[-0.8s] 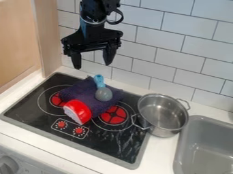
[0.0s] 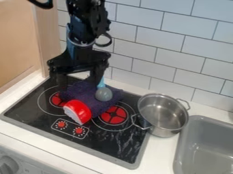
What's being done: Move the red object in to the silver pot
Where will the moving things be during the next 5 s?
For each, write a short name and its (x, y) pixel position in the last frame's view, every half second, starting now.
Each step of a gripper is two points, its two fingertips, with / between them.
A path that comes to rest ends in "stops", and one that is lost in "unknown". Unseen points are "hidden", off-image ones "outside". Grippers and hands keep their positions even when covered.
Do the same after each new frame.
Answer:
red and white toy sushi: (78, 112) (78, 112) (78, 112) (77, 113) (78, 113) (77, 108) (77, 94) (119, 80) (151, 84) (167, 98) (168, 107)
black robot gripper: (63, 90)/(95, 86) (62, 102)/(94, 97) (62, 112)/(93, 106) (62, 120)/(92, 115) (66, 120)/(90, 115) (65, 115)/(88, 111) (65, 101)/(89, 97) (106, 87)/(129, 84) (138, 89)/(161, 88) (155, 101)/(177, 102) (156, 111)/(179, 112)

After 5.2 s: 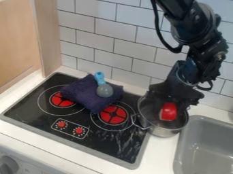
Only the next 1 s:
black robot gripper: (157, 114)/(179, 116) (154, 114)/(181, 117) (152, 114)/(184, 118)

